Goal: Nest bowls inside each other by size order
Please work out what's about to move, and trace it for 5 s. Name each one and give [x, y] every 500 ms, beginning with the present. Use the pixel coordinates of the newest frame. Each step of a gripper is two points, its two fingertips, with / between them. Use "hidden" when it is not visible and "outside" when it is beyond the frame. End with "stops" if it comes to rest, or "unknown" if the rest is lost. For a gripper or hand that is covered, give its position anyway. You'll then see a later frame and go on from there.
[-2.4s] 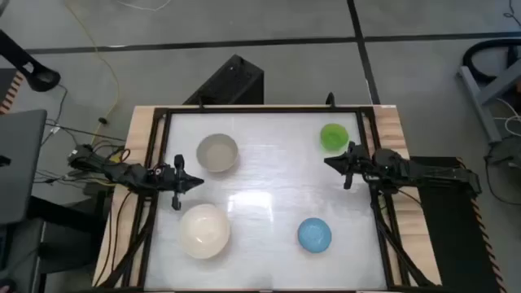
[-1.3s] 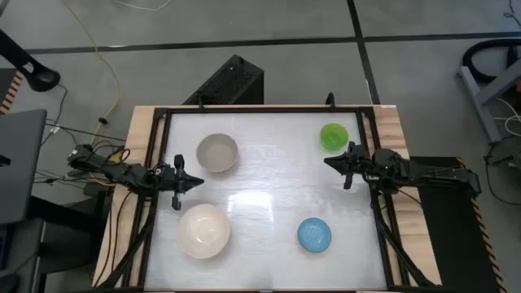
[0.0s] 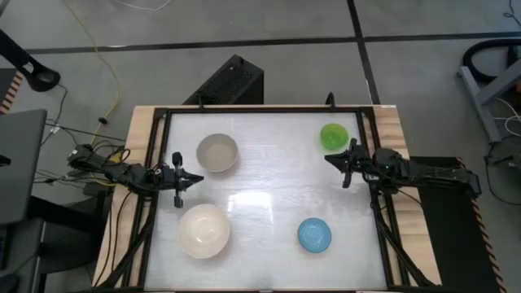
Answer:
gray bowl: [217, 153] [217, 153] [217, 153] [217, 153] [217, 153] [223, 148] [238, 151] [237, 184] [216, 205] [211, 216] [207, 226]
right gripper: [325, 156]/[325, 158] [321, 141]/[321, 144] [263, 152]/[264, 157] [237, 158]/[238, 167] [224, 162]/[226, 172] [225, 163]/[227, 168] [233, 169]/[234, 171] [231, 206]/[231, 208] [214, 230]/[215, 233] [212, 240]/[213, 243] [211, 247]/[212, 251]

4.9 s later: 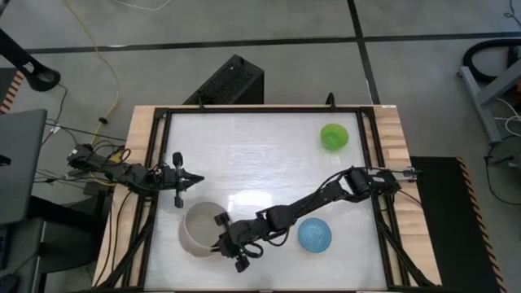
blue bowl: [314, 235] [314, 235] [314, 235] [314, 235] [314, 235] [314, 235] [314, 235] [314, 235] [309, 232] [298, 223] [286, 214]
right gripper: [210, 247]/[211, 251] [209, 243]/[211, 250] [208, 241]/[211, 252] [212, 242]/[213, 247] [251, 225]/[253, 231] [289, 218]/[288, 217] [313, 219]/[309, 213] [314, 226]/[310, 219] [311, 222]/[308, 216] [303, 214]/[302, 209] [295, 205]/[295, 201]

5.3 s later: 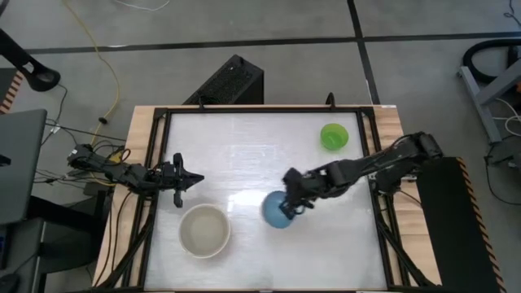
blue bowl: [278, 209] [228, 221] [206, 233] [205, 235] [205, 233] stops
right gripper: [290, 200]/[291, 197] [237, 208]/[238, 205] [215, 220]/[217, 216] [214, 222]/[216, 219] [213, 223]/[217, 217] [211, 224]/[218, 216] [235, 199]/[242, 191] [272, 167]/[276, 160] [315, 146]/[316, 138] [281, 173]/[288, 170] [237, 209]/[245, 206]

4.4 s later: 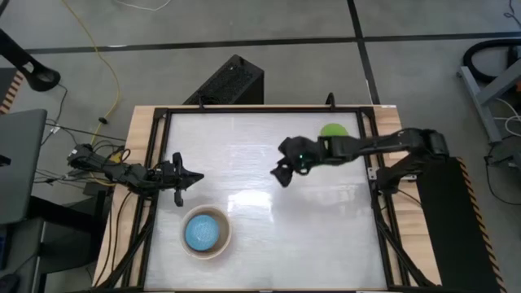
blue bowl: [202, 232] [202, 232] [202, 232] [203, 233] [206, 235] [208, 231] [216, 215] [231, 202] [247, 188] [253, 184] [254, 185]
right gripper: [290, 166]/[297, 163] [246, 202]/[254, 198] [218, 226]/[226, 222] [215, 229]/[223, 225] [218, 227]/[222, 224] [219, 220]/[222, 218] [227, 205]/[229, 203] [241, 193]/[244, 190] [256, 181]/[259, 178] [275, 167]/[276, 164] [295, 152]/[294, 147]

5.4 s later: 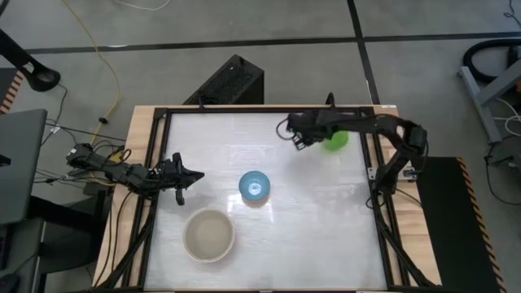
green bowl: [334, 137] [334, 137] [333, 138] [299, 153] [225, 201] [204, 228] [210, 226] [213, 226] [214, 230] [209, 234] [208, 237]
right gripper: [312, 140]/[308, 134] [326, 139]/[319, 136] [322, 141]/[317, 139] [290, 162]/[288, 163] [230, 217]/[229, 221] [209, 243]/[209, 246] [214, 240]/[214, 244] [217, 240]/[217, 243] [216, 238]/[218, 246] [214, 235]/[220, 245] [219, 225]/[224, 235]

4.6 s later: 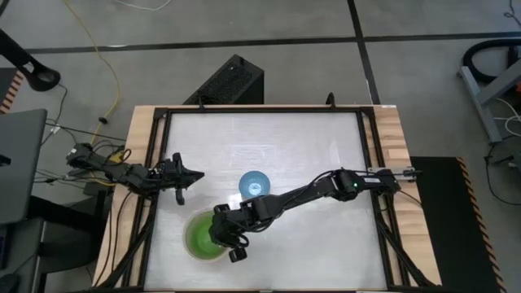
blue bowl: [254, 186] [254, 186] [254, 186] [254, 186] [254, 186] [256, 184] [259, 180] [225, 203] [207, 224] [209, 231] [212, 226]
right gripper: [214, 234]/[220, 245] [221, 222]/[225, 232] [250, 168]/[252, 178] [250, 184]/[252, 195] [252, 194]/[254, 204] [254, 196]/[255, 200] [253, 194]/[254, 197] [223, 219]/[224, 222] [210, 239]/[210, 243] [213, 245]/[214, 248] [217, 238]/[218, 242]

